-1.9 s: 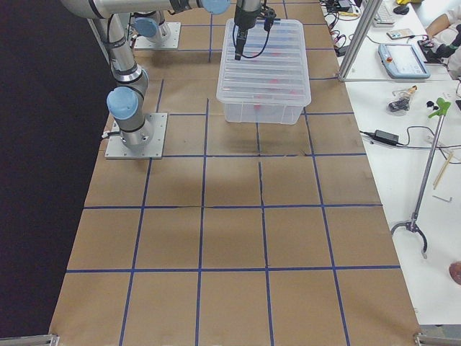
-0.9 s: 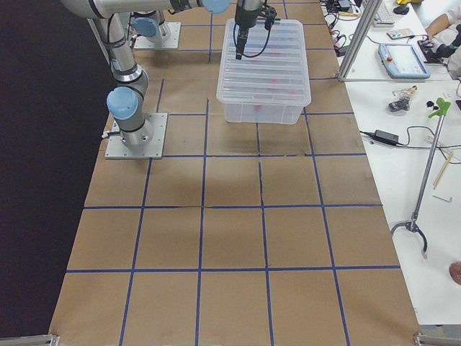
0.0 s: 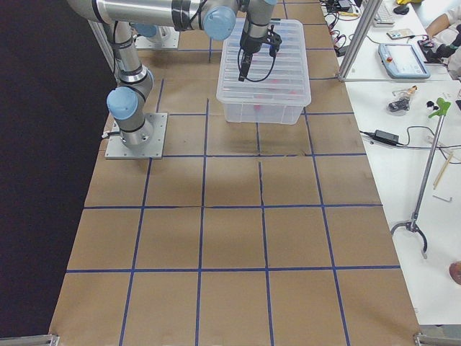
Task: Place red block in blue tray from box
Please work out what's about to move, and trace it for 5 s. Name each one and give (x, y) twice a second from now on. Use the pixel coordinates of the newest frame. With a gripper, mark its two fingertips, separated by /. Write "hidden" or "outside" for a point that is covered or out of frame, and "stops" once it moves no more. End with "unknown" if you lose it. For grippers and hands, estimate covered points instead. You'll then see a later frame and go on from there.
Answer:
clear plastic box lid: (264, 60) (264, 60) (265, 64) (265, 69) (265, 74) (265, 83) (265, 88) (265, 92) stops
left gripper: (240, 80)/(243, 81) (244, 113)/(248, 114) (245, 120)/(249, 121) (246, 127)/(250, 127) (247, 134)/(250, 135) (245, 145)/(249, 146) (244, 150)/(248, 151) (244, 154)/(247, 154) (247, 145)/(250, 145) (248, 121)/(252, 121) (245, 82)/(249, 83)
right gripper: outside outside outside outside outside (250, 29)/(268, 29) (251, 37)/(268, 37) (252, 47)/(268, 47) (254, 50)/(267, 50) (256, 44)/(267, 44) (258, 30)/(267, 30)

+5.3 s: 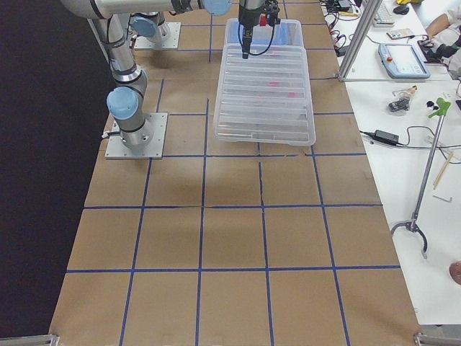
clear plastic box lid: (265, 93) (265, 93) (265, 93) (265, 92) (265, 89) (265, 86) (265, 81) (265, 72) (264, 62) stops
left gripper: (243, 58)/(247, 58) (247, 83)/(251, 84) (251, 109)/(254, 109) (252, 130)/(256, 131) (248, 138)/(252, 139) (244, 147)/(248, 148) (241, 152)/(245, 153) (241, 139)/(245, 140) (241, 126)/(245, 127) (245, 112)/(248, 113) (249, 97)/(253, 98)

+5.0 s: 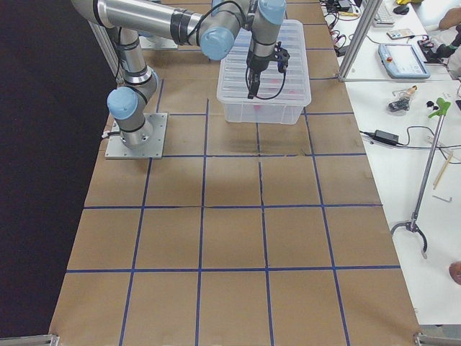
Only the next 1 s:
left gripper: (249, 98)/(253, 99) (246, 83)/(250, 84) (243, 69)/(247, 69)

